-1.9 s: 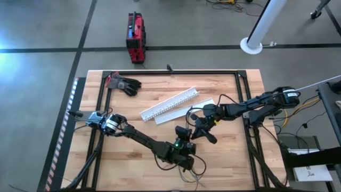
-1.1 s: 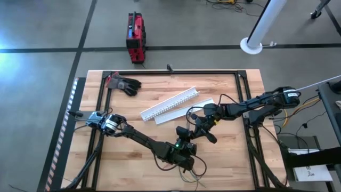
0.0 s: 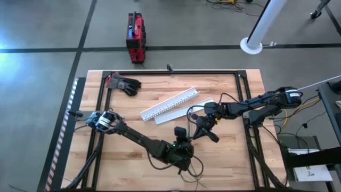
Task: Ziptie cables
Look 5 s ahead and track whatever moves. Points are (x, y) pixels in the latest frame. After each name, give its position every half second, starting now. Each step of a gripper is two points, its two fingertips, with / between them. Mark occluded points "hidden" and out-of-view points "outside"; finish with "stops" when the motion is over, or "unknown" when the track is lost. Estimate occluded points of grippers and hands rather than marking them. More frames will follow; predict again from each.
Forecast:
red zip tie: (192, 140) (192, 140) hidden hidden hidden hidden hidden hidden hidden hidden (187, 145)
left gripper: (189, 139)/(192, 142) (188, 137)/(191, 143) (192, 134)/(192, 142) (193, 134)/(193, 142) (192, 136)/(192, 141) (192, 138)/(192, 141) (191, 140)/(191, 142) (190, 142)/(190, 144) (189, 143)/(189, 145) (183, 145)/(183, 147) (178, 147)/(179, 149)
right gripper: (193, 138)/(194, 139) (193, 138)/(194, 139) (194, 138)/(195, 139) (194, 138)/(196, 139) (194, 138)/(196, 139) (194, 138)/(195, 139) (194, 138)/(195, 139) (193, 137)/(194, 139) (192, 136)/(194, 139) (189, 134)/(192, 139) (188, 134)/(189, 140)

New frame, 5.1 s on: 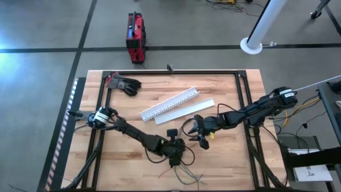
multicolored cable bundle: (182, 155) (185, 156) (194, 156) (203, 155) (194, 158) (187, 158) (187, 155) (189, 150) (189, 147) (183, 146) (182, 147)
red zip tie: (187, 145) (193, 146) (203, 144) (213, 142) (199, 147) (188, 150) (187, 150) (187, 149) (185, 148) hidden hidden
left gripper: (177, 148)/(178, 150) (184, 147)/(185, 149) (194, 145)/(195, 147) (204, 143)/(204, 145) (192, 146)/(193, 148) (182, 149)/(183, 151) (181, 148)/(182, 150) (182, 146)/(183, 148) (180, 143)/(181, 146) stops
right gripper: (188, 133)/(189, 140) (188, 134)/(189, 140) (188, 134)/(189, 140) (188, 134)/(189, 140) (192, 139)/(193, 144) (197, 138)/(198, 144) (197, 140)/(199, 146) (197, 142)/(199, 149) (187, 151)/(189, 157) (178, 153)/(180, 159) (182, 140)/(184, 145)

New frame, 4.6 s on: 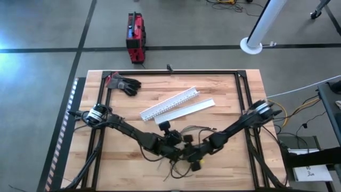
multicolored cable bundle: (181, 146) (182, 147) (183, 148) (183, 149) (183, 148) (183, 148) (183, 151) (184, 152) stops
left gripper: (177, 142)/(178, 145) (179, 143)/(180, 146) (181, 144)/(182, 147) (183, 145)/(184, 147) (183, 146)/(184, 148) (183, 146)/(184, 148) (184, 149)/(184, 151) (184, 150)/(185, 152) stops
right gripper: (177, 154)/(178, 159) (184, 137)/(185, 142) (190, 121)/(192, 124) (194, 111)/(195, 113) (193, 111)/(194, 113) (188, 117)/(189, 119) (189, 127)/(191, 129) (192, 131)/(194, 132) (191, 135)/(193, 137) (189, 147)/(190, 152) (188, 156)/(188, 163)

